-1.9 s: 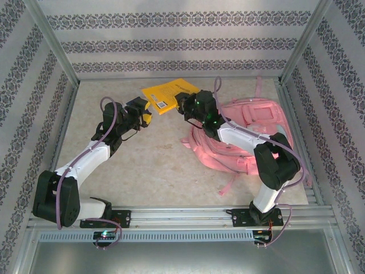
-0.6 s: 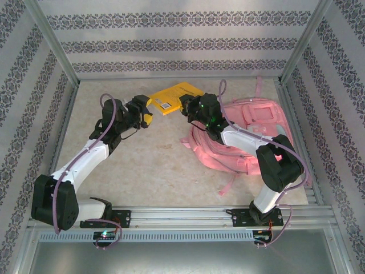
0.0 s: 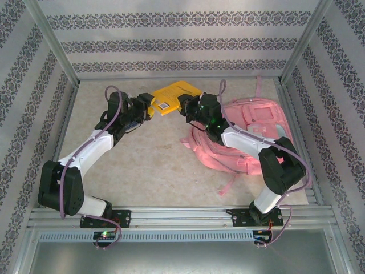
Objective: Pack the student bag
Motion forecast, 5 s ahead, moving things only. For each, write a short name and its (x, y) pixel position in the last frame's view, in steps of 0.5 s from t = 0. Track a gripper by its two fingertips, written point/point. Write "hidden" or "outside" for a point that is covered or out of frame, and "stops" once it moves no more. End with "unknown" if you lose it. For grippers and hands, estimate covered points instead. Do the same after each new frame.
yellow book: (174, 98) (173, 99) (170, 104) (171, 111) (172, 114) (172, 114) (172, 112) (165, 114) (149, 123) (143, 131) (143, 132)
robot's left gripper: (155, 107)/(155, 98) (155, 99)/(155, 97) (147, 99)/(148, 97) (152, 109)/(153, 107) (153, 107)/(153, 106) (151, 110)/(152, 105) (155, 112)/(155, 109) (150, 117)/(151, 115) (132, 127)/(133, 125) (130, 131)/(132, 130) (130, 133)/(132, 131)
robot's right gripper: (177, 98)/(177, 100) (178, 99)/(178, 101) (190, 104)/(196, 112) (197, 107)/(204, 114) (190, 109)/(193, 116) (192, 110)/(192, 112) (192, 108)/(192, 109) (202, 108)/(206, 113) (194, 128)/(202, 127) (194, 133)/(202, 131) (199, 133)/(199, 133)

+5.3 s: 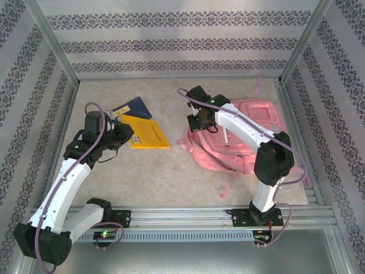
yellow book: (144, 132) (148, 129) (160, 128) (173, 127) (186, 125) (200, 124) (208, 125) (207, 128) (205, 128) hidden hidden
pink backpack: (237, 136) (209, 139) (210, 137) (211, 135) (212, 134) (213, 133) (216, 132) (216, 132) (215, 134) stops
robot's left gripper: (131, 132)/(133, 131) (134, 129)/(135, 128) (139, 123)/(140, 121) (157, 120)/(158, 119) (171, 124)/(172, 123) (190, 121)/(191, 120) (199, 121)/(201, 120) (187, 129)/(196, 123) (156, 123)/(164, 116) (130, 118)/(137, 112) (124, 110)/(132, 104)
robot's right gripper: (196, 127)/(196, 127) (176, 119)/(176, 119) (191, 106)/(191, 106) (193, 106)/(193, 106) (193, 100)/(193, 100) (191, 99)/(191, 99) (191, 100)/(191, 100) (192, 102)/(192, 102) (194, 110)/(194, 110) (183, 125)/(191, 124) (185, 120)/(192, 119)

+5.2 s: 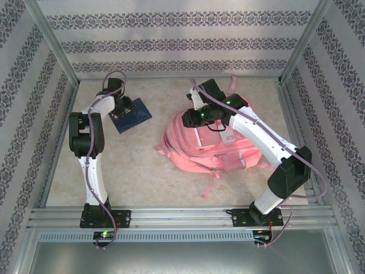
dark blue book: (130, 115) (131, 134) (133, 158) (133, 163) (134, 162) (134, 162) (135, 160) (132, 156) (139, 148) (160, 117) (173, 97)
robot's left gripper: (123, 113)/(131, 107) (125, 133)/(131, 126) (128, 169)/(133, 161) (117, 157)/(126, 150) (116, 165)/(124, 159) (119, 166)/(125, 161) (120, 165)/(125, 161) (123, 163)/(127, 159) (125, 162)/(132, 153) (137, 140)/(141, 128) (150, 120)/(152, 107)
robot's right gripper: (185, 122)/(191, 122) (181, 125)/(186, 124) (155, 142)/(159, 141) (147, 148)/(153, 147) (146, 153)/(152, 152) (142, 157)/(148, 157) (140, 157)/(146, 157) (134, 152)/(138, 153) (142, 144)/(144, 144) (167, 107)/(168, 108) (178, 95)/(179, 96)

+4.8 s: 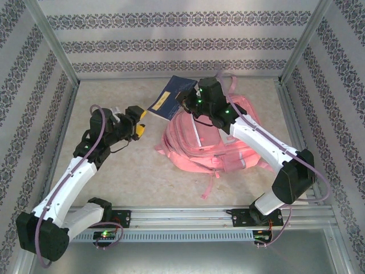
dark blue book: (172, 98) (174, 94) (176, 90) (173, 91) (170, 92) (149, 113) (127, 133) (125, 140) (129, 140) (142, 132) (163, 121)
robot's left gripper: (144, 125)/(146, 112) (155, 110)/(156, 96) (160, 97)/(161, 90) (165, 95)/(166, 90) (159, 93)/(160, 92) (133, 116)/(134, 115) (117, 133)/(119, 132) (117, 137)/(119, 136) (118, 138)/(120, 137) (133, 127)/(135, 126) (156, 118)/(157, 116)
robot's right gripper: (177, 98)/(178, 100) (179, 92)/(179, 93) (181, 91)/(181, 93) (181, 90)/(181, 92) (183, 93)/(184, 99) (184, 117)/(189, 119) (172, 137)/(179, 136) (169, 138)/(176, 136) (173, 139)/(174, 139) (183, 120)/(183, 120) (195, 114)/(196, 114)

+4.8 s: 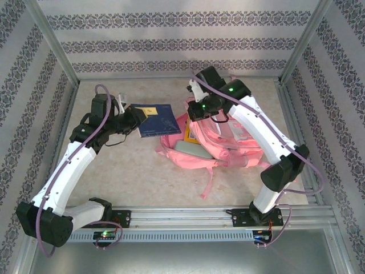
dark blue book: (156, 120) (175, 123) (191, 123) hidden hidden hidden hidden hidden hidden hidden hidden
pink backpack: (215, 134) (216, 133) (216, 133) (217, 133) (217, 132) (217, 133) (216, 135) (215, 135) (216, 135) (213, 135) (201, 130)
robot's left gripper: (146, 117)/(147, 116) (165, 120)/(166, 119) (181, 123)/(182, 122) (203, 121)/(204, 120) (208, 121)/(211, 118) (197, 129)/(203, 121) (166, 126)/(170, 118) (158, 125)/(165, 118) (169, 128)/(178, 124) (171, 134)/(173, 133) (159, 140)/(161, 139)
robot's right gripper: (191, 115)/(192, 115) (198, 112)/(198, 112) (197, 110)/(197, 110) (195, 110)/(195, 110) (193, 110)/(194, 110) (195, 114)/(195, 114) (192, 124)/(192, 124) (195, 125)/(202, 126) (231, 151)/(237, 155) (228, 160)/(232, 164) (218, 146)/(221, 148)

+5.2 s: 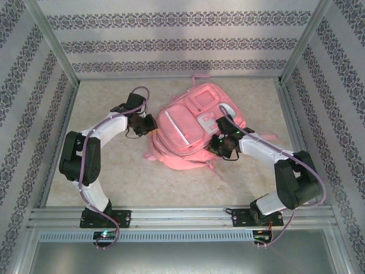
pink backpack: (196, 127) (186, 124) (187, 124) (187, 124) (186, 124) (182, 124) (178, 123) stops
robot's left gripper: (154, 130)/(157, 129) (140, 115)/(150, 111) (144, 142)/(152, 138) (145, 142)/(153, 139) (148, 144)/(154, 141) (145, 136)/(153, 134) (154, 158)/(163, 158) (163, 157)/(169, 158) (166, 155)/(171, 156) (163, 155)/(168, 156) (163, 156)/(166, 156)
robot's right gripper: (210, 151)/(211, 152) (186, 146)/(191, 147) (185, 126)/(190, 128) (185, 128)/(191, 128) (180, 129)/(183, 130) (176, 124)/(177, 124) (174, 119)/(174, 120) stops

